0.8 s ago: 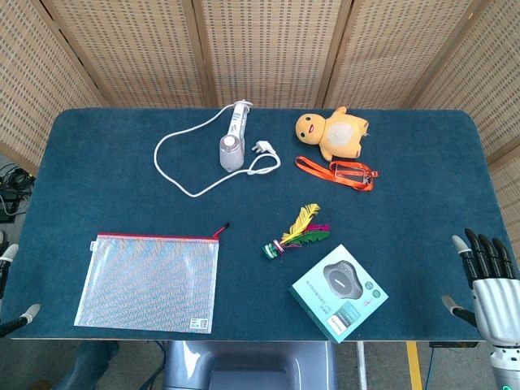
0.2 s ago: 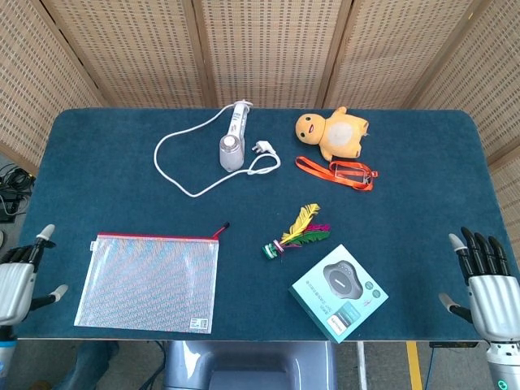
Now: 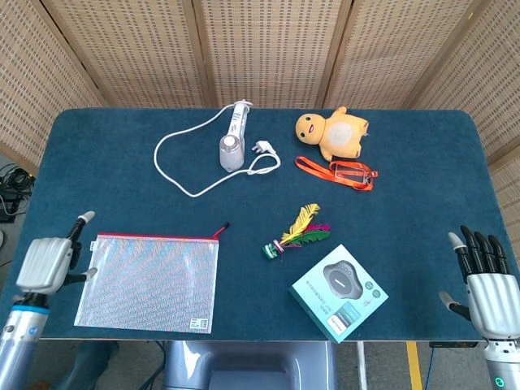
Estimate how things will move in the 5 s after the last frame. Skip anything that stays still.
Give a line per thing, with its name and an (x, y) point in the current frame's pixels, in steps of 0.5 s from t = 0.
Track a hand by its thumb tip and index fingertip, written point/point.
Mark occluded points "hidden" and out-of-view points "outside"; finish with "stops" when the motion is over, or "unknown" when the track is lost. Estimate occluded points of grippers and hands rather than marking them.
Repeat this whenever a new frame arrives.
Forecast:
clear mesh pouch with red zipper: (150, 283) (150, 283) (150, 283) (150, 283) (151, 282) (153, 282) (154, 282) (155, 281) (165, 273) (187, 262) (205, 254)
left robot hand: (95, 271)/(92, 214) (157, 244)/(158, 212) (200, 230)/(204, 215) (214, 234)/(217, 222) (219, 236)/(222, 226) (222, 236)/(224, 227) (225, 236)/(226, 230) (225, 230)/(227, 224) (230, 219)/(233, 214) (240, 210)/(243, 205) (250, 206)/(253, 201)
right robot hand: (441, 293)/(450, 234) (451, 290)/(462, 230) (458, 287)/(472, 228) (462, 286)/(477, 227) (463, 286)/(479, 227) (462, 286)/(477, 227) (460, 287)/(476, 227) (457, 288)/(471, 229) (435, 276)/(443, 215) (388, 256)/(385, 197) (331, 245)/(326, 200)

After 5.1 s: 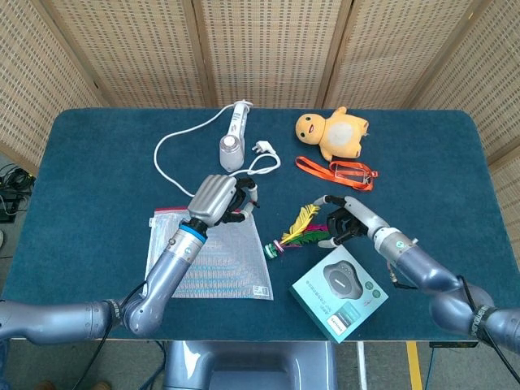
clear mesh pouch with red zipper: (207, 253) (208, 252) (210, 253) (211, 252) (212, 252) (213, 249) (219, 243) (230, 235) (235, 231) (235, 234) (233, 244)
left robot hand: (252, 206)/(254, 201) (251, 203)/(253, 198) (253, 204)/(257, 199) (254, 203)/(258, 198) (254, 206)/(258, 202) (244, 201)/(247, 196) (219, 197)/(221, 191) (184, 193)/(186, 187) (152, 189)/(153, 183) (141, 192)/(140, 168) (126, 197)/(115, 146)
right robot hand: (319, 244)/(315, 203) (280, 239)/(279, 210) (258, 232)/(258, 206) (253, 225)/(258, 202) (260, 221)/(258, 202) (257, 216)/(256, 203) (263, 211)/(264, 200) (283, 204)/(282, 191) (294, 201)/(294, 187) (294, 208)/(297, 183) (316, 219)/(322, 170)

